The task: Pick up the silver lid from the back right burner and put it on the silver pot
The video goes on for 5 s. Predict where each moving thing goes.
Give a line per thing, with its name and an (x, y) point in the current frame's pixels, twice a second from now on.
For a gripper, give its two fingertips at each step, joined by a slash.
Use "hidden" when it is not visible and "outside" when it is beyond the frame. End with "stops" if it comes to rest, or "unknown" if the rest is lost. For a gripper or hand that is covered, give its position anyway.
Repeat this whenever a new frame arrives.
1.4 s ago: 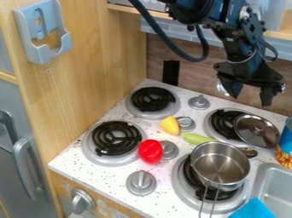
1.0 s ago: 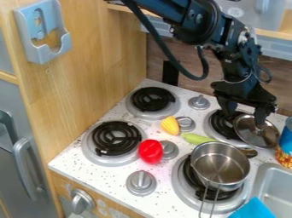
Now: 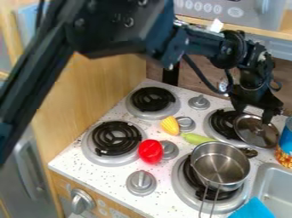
silver lid: (256, 131) (256, 131) (256, 131) (256, 130) (256, 129) (256, 130) (254, 131) (257, 125) (254, 130) (241, 139) (226, 143)
black robot gripper: (240, 114)/(266, 124) (240, 116)/(265, 127) (241, 119)/(264, 129) (242, 121)/(264, 131) (246, 124)/(263, 131) (250, 127)/(259, 131) (250, 127)/(259, 130) (252, 121)/(262, 124) (247, 124)/(259, 127) (234, 133)/(245, 137) (221, 138)/(230, 141)

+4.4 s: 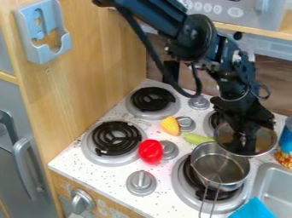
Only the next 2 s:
silver lid: (245, 138) (226, 143) (225, 147) (223, 152) (222, 157)
black robot gripper: (238, 132)/(250, 136) (221, 137)/(231, 140) (220, 142)/(229, 145) (218, 146)/(228, 150) (217, 151)/(226, 155)

